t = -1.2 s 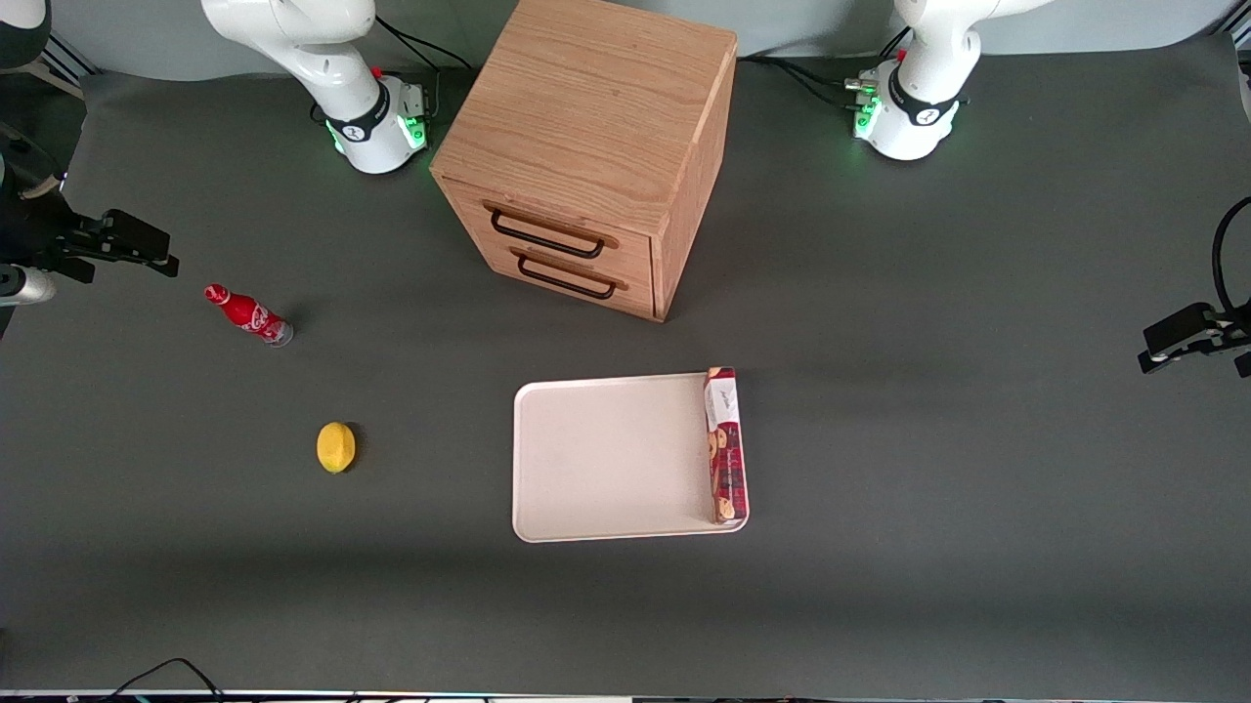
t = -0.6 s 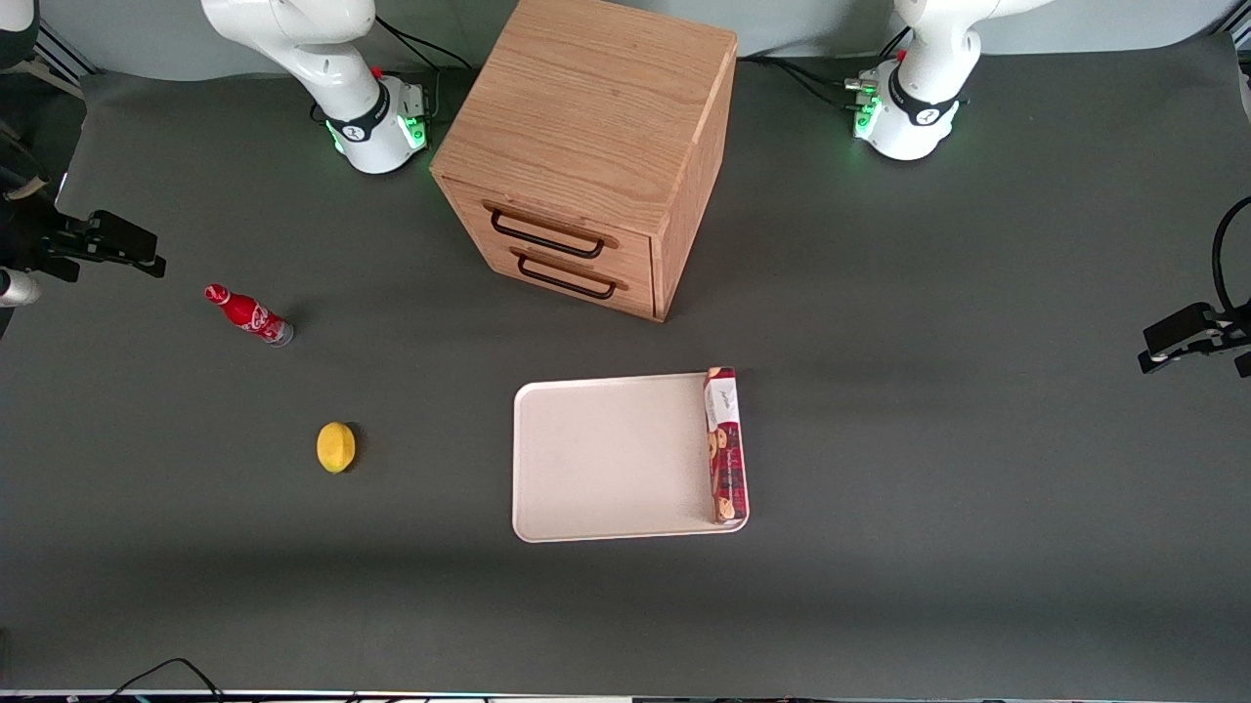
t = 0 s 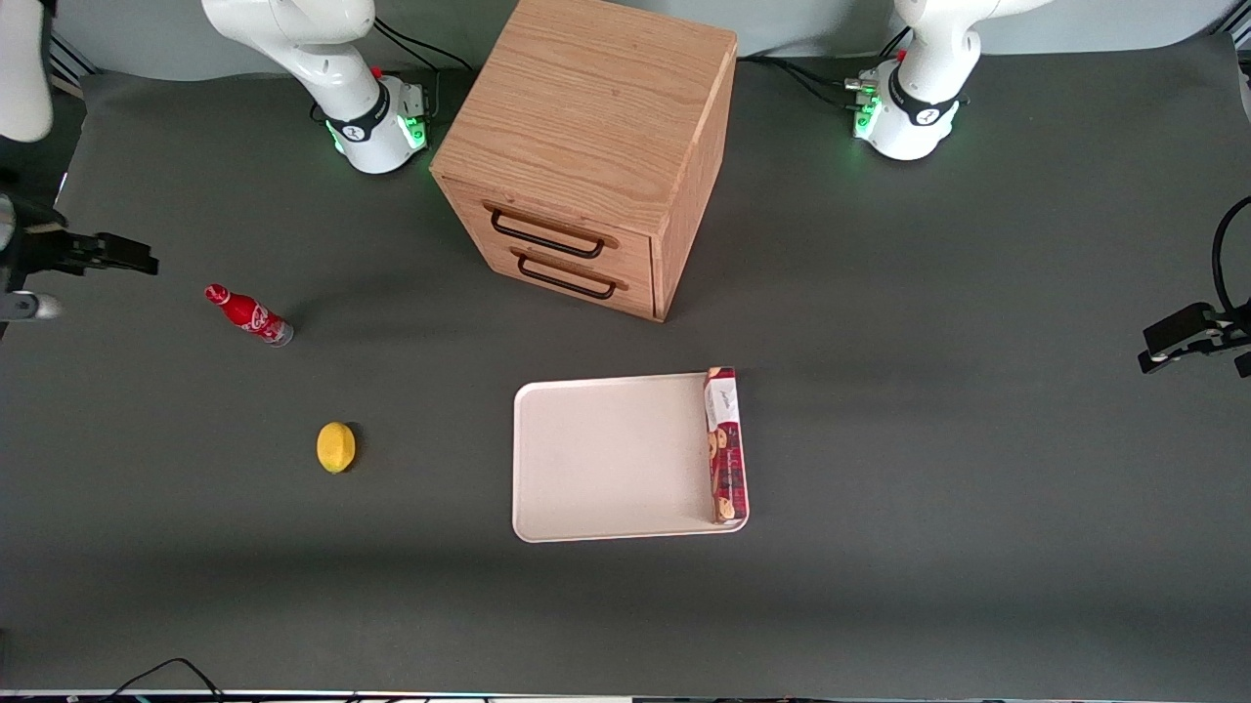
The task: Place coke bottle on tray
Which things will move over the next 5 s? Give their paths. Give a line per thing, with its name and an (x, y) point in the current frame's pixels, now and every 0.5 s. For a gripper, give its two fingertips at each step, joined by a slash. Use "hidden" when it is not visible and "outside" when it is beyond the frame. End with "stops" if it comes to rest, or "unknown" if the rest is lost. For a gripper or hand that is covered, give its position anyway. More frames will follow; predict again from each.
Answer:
red coke bottle: (252, 316) (252, 316) (241, 317) (228, 318) (214, 318) (199, 304) (340, 355) (495, 413) (533, 431) stops
gripper: (89, 269)/(156, 268) (182, 293)/(238, 290) (199, 293)/(248, 292) (218, 295)/(236, 295) (174, 294)/(194, 293) (137, 269)/(163, 263) (329, 329)/(353, 328) (471, 385)/(492, 389) (515, 408)/(534, 413) (505, 412)/(539, 421) (357, 359)/(430, 369)

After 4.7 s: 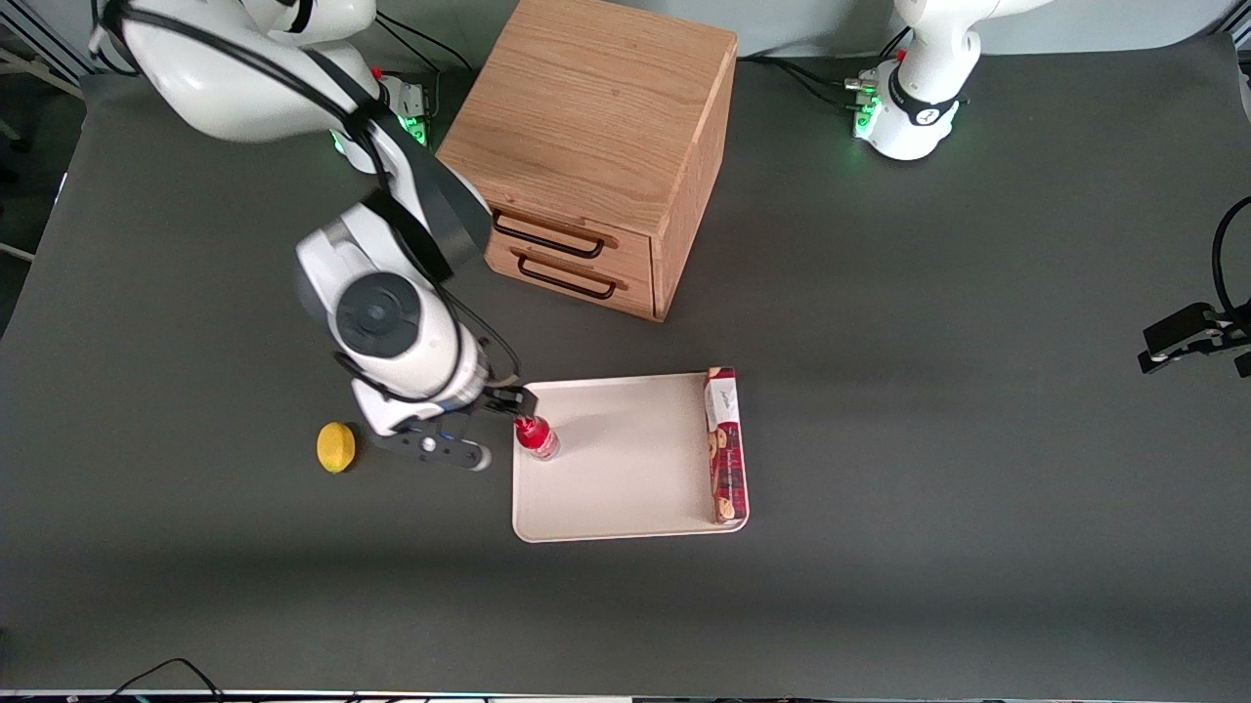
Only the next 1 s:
gripper: (463, 399)/(520, 412) (243, 304)/(326, 310) (105, 263)/(183, 265)

